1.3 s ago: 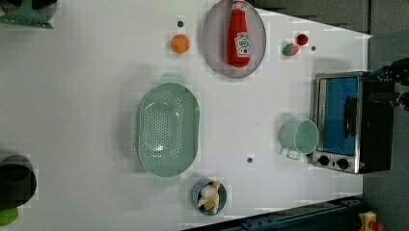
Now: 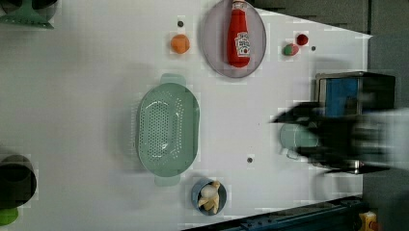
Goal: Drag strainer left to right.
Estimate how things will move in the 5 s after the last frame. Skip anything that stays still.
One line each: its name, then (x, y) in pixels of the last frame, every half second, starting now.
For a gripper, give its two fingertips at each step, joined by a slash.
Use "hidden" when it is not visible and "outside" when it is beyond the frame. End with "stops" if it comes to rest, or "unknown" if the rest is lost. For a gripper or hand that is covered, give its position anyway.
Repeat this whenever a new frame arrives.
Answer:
green oval strainer: (167, 130) (167, 130) (168, 129) (172, 128) (177, 127) (186, 124) (203, 118) (228, 119) (252, 121) (266, 123) (272, 125)
black robot gripper: (269, 122)/(289, 152) (215, 126)/(229, 157) (165, 128)/(175, 160) (171, 121)/(178, 151) (177, 113)/(181, 143) (187, 106)/(188, 135) (208, 101)/(207, 129) (233, 104)/(231, 131) (253, 107)/(252, 132) (267, 110)/(267, 134) (274, 107)/(276, 132)

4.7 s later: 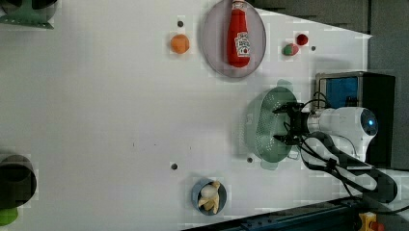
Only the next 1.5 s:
black robot gripper: (272, 112)/(273, 136) (278, 107)/(283, 133) (311, 116)/(326, 142) (367, 124)/(387, 153)

